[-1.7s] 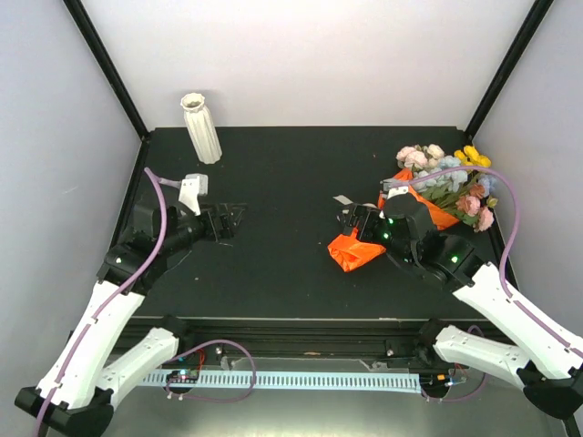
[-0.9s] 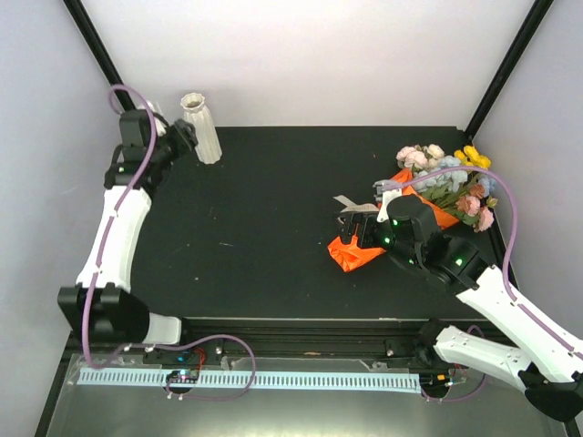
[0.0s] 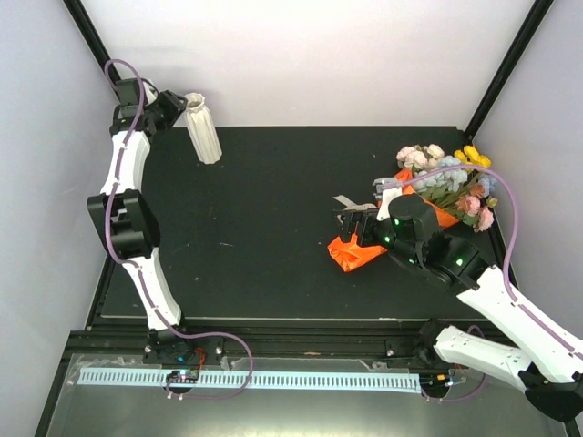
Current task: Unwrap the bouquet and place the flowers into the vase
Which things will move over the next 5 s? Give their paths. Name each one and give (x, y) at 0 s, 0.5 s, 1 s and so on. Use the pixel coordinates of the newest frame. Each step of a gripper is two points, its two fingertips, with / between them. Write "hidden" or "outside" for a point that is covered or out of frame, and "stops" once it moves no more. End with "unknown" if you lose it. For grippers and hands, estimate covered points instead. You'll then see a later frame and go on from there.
white ribbed vase: (201, 128) (205, 132) (202, 143) (200, 163) (207, 176) (213, 186) (209, 184) (205, 185) stops
robot's left gripper: (176, 112)/(185, 101) (181, 112)/(187, 105) (182, 114)/(183, 113) (184, 135)/(184, 135) (200, 163)/(200, 162) (200, 167)/(200, 167) (191, 166)/(193, 164) (181, 172)/(194, 164) (178, 161)/(207, 152) (246, 209)/(267, 217) (254, 221)/(276, 233)
robot's right gripper: (333, 214)/(367, 211) (337, 213)/(372, 212) (345, 211)/(380, 212) (350, 219)/(385, 220) (349, 221)/(384, 222) (350, 221)/(385, 224) (351, 222)/(386, 226) (348, 222)/(383, 227) (354, 227)/(383, 237) (366, 233)/(386, 249) (362, 235)/(379, 248)

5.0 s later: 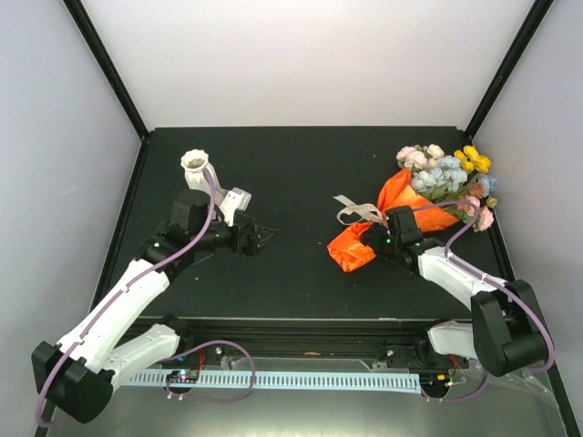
flower bouquet in orange wrap: (422, 201) (416, 200) (397, 210) (377, 221) (374, 220) (376, 217) (376, 217) (361, 209) (347, 201) stops
cream ribbon: (368, 218) (363, 216) (347, 229) (332, 243) (335, 247) (342, 247) (343, 247) (333, 240) (323, 234) stops
robot's left gripper: (254, 221)/(276, 233) (253, 220)/(275, 233) (253, 220)/(275, 233) (253, 222)/(274, 233) (259, 227)/(280, 239) (264, 244)/(284, 252) (285, 260)/(302, 267) (299, 280)/(313, 289) (297, 278)/(313, 288) (275, 236)/(301, 254) (243, 218)/(275, 240)
robot's right gripper: (362, 235)/(378, 248) (354, 237)/(366, 243) (320, 256)/(330, 256) (314, 276)/(328, 271) (337, 261)/(353, 262) (346, 242)/(362, 247) (362, 232)/(387, 245) (339, 224)/(361, 231) (336, 212)/(362, 219) (360, 245)/(371, 256) (347, 251)/(357, 262)

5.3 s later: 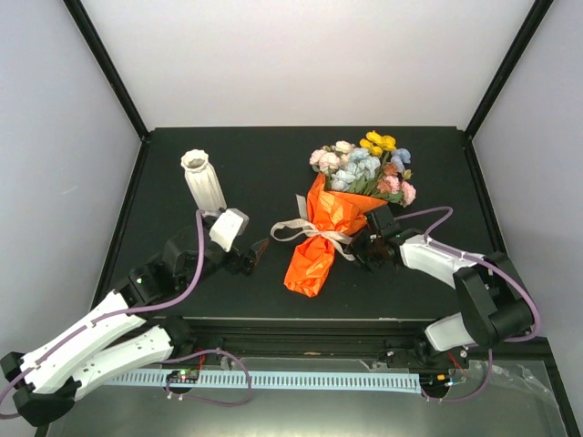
robot's left gripper: (236, 219)/(267, 241) (236, 218)/(267, 241) (236, 218)/(267, 241) (235, 219)/(266, 242) (235, 219)/(266, 242) (235, 220)/(266, 243) (237, 220)/(267, 243) (265, 236)/(281, 248) (290, 262)/(296, 265) (294, 278)/(299, 282) (297, 280)/(303, 284)
robot's right gripper: (345, 249)/(354, 260) (357, 255)/(357, 256) (366, 245)/(370, 248) (362, 245)/(371, 253) (347, 240)/(358, 244) (337, 248)/(349, 250) (324, 253)/(335, 251) (329, 255)/(335, 254) (333, 249)/(333, 249) (328, 244)/(328, 244) (324, 231)/(324, 231)

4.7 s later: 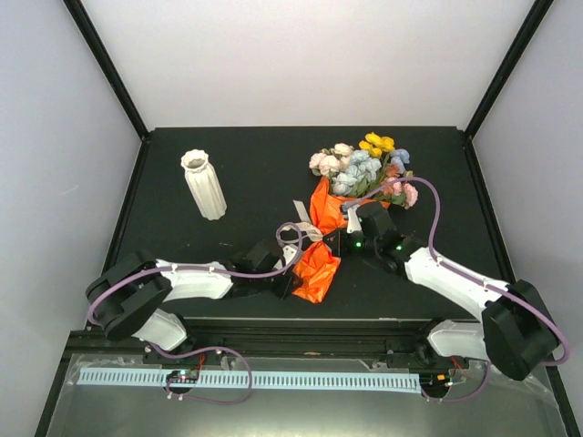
cream ribbon: (317, 234) (323, 234) (330, 222) (344, 202) (354, 196) (324, 213) (299, 224) (298, 229) (294, 233) stops
robot's left gripper: (296, 280)/(301, 283) (297, 280)/(303, 284) (297, 280)/(303, 284) (297, 281)/(303, 284) (298, 282)/(305, 286) (294, 256)/(308, 263) (229, 223)/(253, 230) (206, 221)/(237, 230) (241, 243)/(269, 252) (259, 256)/(282, 261) (272, 267)/(289, 271)
robot's right gripper: (324, 239)/(324, 239) (329, 216)/(329, 216) (363, 177)/(363, 177) (400, 140)/(400, 140) (420, 143)/(420, 143) (348, 173)/(348, 173) (283, 191)/(283, 191) (274, 193)/(286, 187) (301, 216)/(313, 211) (322, 233)/(330, 230) (329, 232)/(333, 231)

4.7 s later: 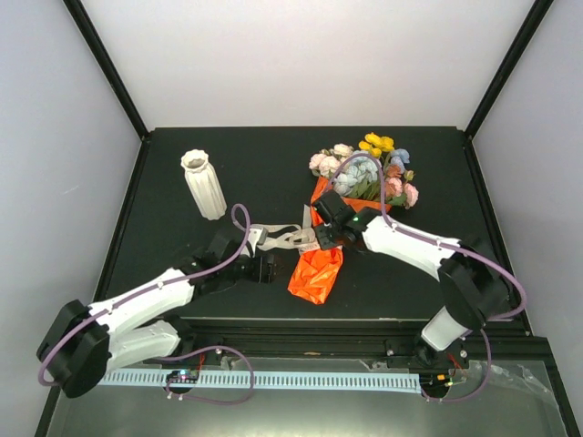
robot's left gripper: (265, 261)/(285, 265) (277, 272)/(292, 274) (284, 279)/(297, 280) (285, 280)/(297, 282) (287, 279)/(295, 280) (282, 281)/(292, 283) (282, 282)/(291, 284) (285, 282)/(288, 283) stops
robot's right gripper: (324, 234)/(332, 231) (332, 230)/(332, 230) (324, 227)/(324, 227) (309, 232)/(317, 228) (329, 251)/(334, 245) (323, 249)/(325, 244) (324, 247)/(327, 240) (324, 248)/(325, 248) (329, 234)/(329, 234) (328, 231)/(328, 231) (342, 213)/(342, 213)

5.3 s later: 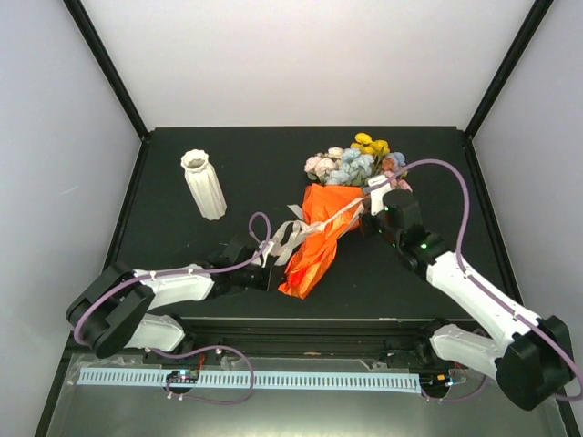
flower bouquet in orange wrap: (342, 205) (344, 205) (352, 216) (354, 218) (354, 218) (354, 218) (354, 218) (354, 218) (354, 216) (354, 216) (359, 210)
cream ribbon: (310, 229) (321, 225) (316, 231) (315, 240) (319, 242) (321, 242) (321, 240) (323, 230) (351, 211) (393, 195) (434, 170)
robot's right gripper: (364, 201)/(364, 201) (388, 192)/(388, 192) (377, 207)/(377, 207) (347, 225)/(358, 222) (325, 245)/(339, 235) (329, 253)/(342, 241) (341, 237)/(341, 237) (366, 193)/(366, 193) (418, 154)/(418, 154) (458, 116)/(458, 116) (520, 54)/(520, 54)

